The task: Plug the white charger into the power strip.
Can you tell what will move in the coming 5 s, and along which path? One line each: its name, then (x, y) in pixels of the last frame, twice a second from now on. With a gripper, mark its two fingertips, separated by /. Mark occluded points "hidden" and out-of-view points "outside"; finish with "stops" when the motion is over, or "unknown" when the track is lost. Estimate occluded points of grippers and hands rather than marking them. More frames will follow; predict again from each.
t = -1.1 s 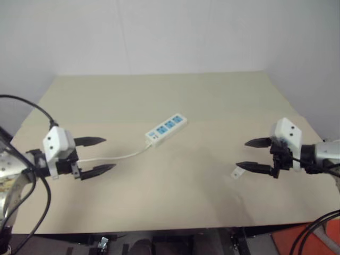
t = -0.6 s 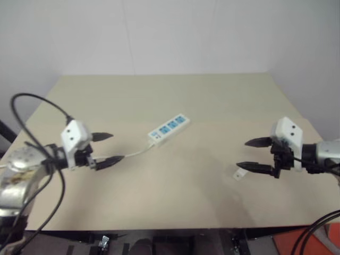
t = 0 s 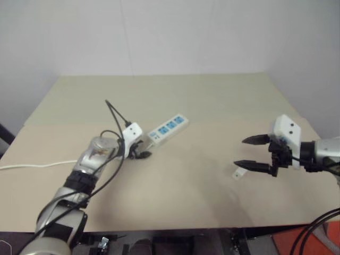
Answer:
white power strip with blue sockets: (168, 130) (170, 146) (176, 169) (175, 169) (173, 168) (173, 169) (174, 172) (175, 174) (176, 176) (178, 178) (178, 179)
left gripper: (139, 139)/(152, 154) (146, 157)/(148, 161) (147, 166)/(149, 178) (154, 158)/(158, 181) (156, 160)/(162, 182) (157, 162)/(163, 183) (159, 164)/(163, 184) (160, 165)/(163, 185) (162, 166)/(164, 187) stops
right gripper: (242, 142)/(233, 163) (241, 144)/(233, 164) (242, 143)/(233, 164) (240, 142)/(232, 163) (238, 142)/(230, 164) (235, 138)/(227, 160) (235, 143)/(235, 167) (237, 156)/(248, 180) (235, 161)/(247, 178) (234, 166)/(245, 177) (208, 161)/(213, 169)

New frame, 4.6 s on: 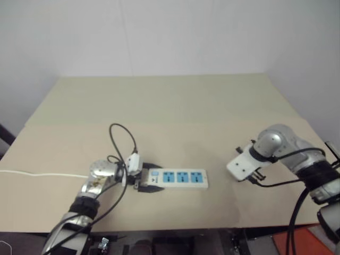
white charger: hidden hidden (174, 158) (169, 162) (169, 167) (172, 172) (170, 172) stops
left gripper: (163, 167)/(165, 189) (164, 168)/(165, 189) (164, 168)/(166, 189) (164, 168)/(166, 189) (164, 169)/(166, 190) (165, 169)/(167, 191) (164, 169)/(166, 191) (163, 169)/(165, 191) (146, 165)/(147, 188) (128, 160)/(130, 186) (118, 157)/(120, 184)
right gripper: (234, 166)/(245, 176) (201, 159)/(205, 168) (167, 152)/(166, 159) (162, 157)/(160, 164) (163, 161)/(161, 169) (165, 165)/(165, 174) (165, 165)/(163, 179) (164, 164)/(162, 185) (191, 157)/(188, 179) (218, 150)/(214, 172) (234, 146)/(230, 168)

